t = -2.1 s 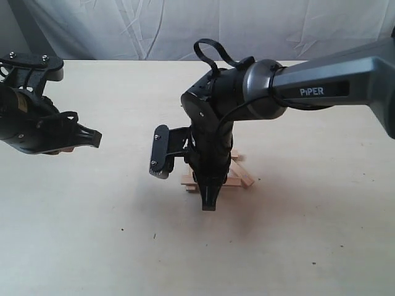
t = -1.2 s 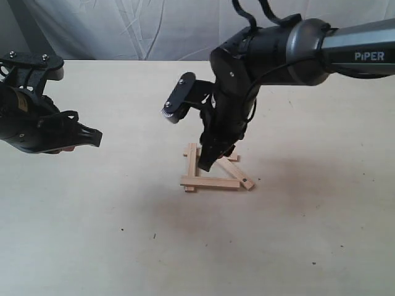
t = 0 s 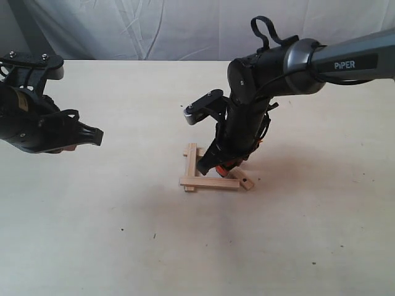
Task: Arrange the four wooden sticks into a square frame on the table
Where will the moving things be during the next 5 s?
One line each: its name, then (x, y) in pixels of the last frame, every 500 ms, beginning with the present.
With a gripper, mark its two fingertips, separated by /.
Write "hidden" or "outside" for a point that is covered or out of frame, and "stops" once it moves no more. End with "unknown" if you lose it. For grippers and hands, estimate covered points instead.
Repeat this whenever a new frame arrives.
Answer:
wooden stick: (235, 171) (236, 171) (240, 170) (257, 174) (275, 179) (292, 184) (292, 184) (294, 184) (291, 187) stops
robot's right gripper: (219, 174)/(234, 163) (224, 176)/(239, 164) (230, 176)/(238, 169) (281, 174)/(292, 170) (280, 184)/(302, 178) (272, 182)/(297, 177) (269, 182)/(293, 178) (277, 184)/(296, 178) (278, 182)/(282, 181) (274, 186)/(297, 182) (274, 182)/(297, 178)

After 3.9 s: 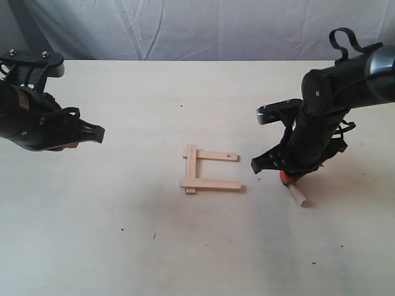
wooden stick: (291, 186) (290, 188) (290, 189) (286, 189) (266, 183) (246, 176) (230, 171) stops
robot's left gripper: (76, 141)/(77, 141) (76, 141)/(77, 141) (78, 142)/(79, 142) (79, 142)/(79, 142) (80, 142)/(80, 142) (82, 141)/(82, 141) (82, 140)/(83, 140) (83, 140)/(83, 140) (82, 140)/(83, 140) (58, 155)/(58, 155) outside
robot's right gripper: (283, 181)/(288, 180) (269, 185)/(292, 182) (276, 181)/(299, 178) (280, 187)/(292, 186) (245, 149)/(258, 150) (221, 167)/(233, 169) (222, 169)/(234, 170) (222, 172)/(234, 173) (212, 153)/(241, 156) (310, 157)/(310, 157) outside

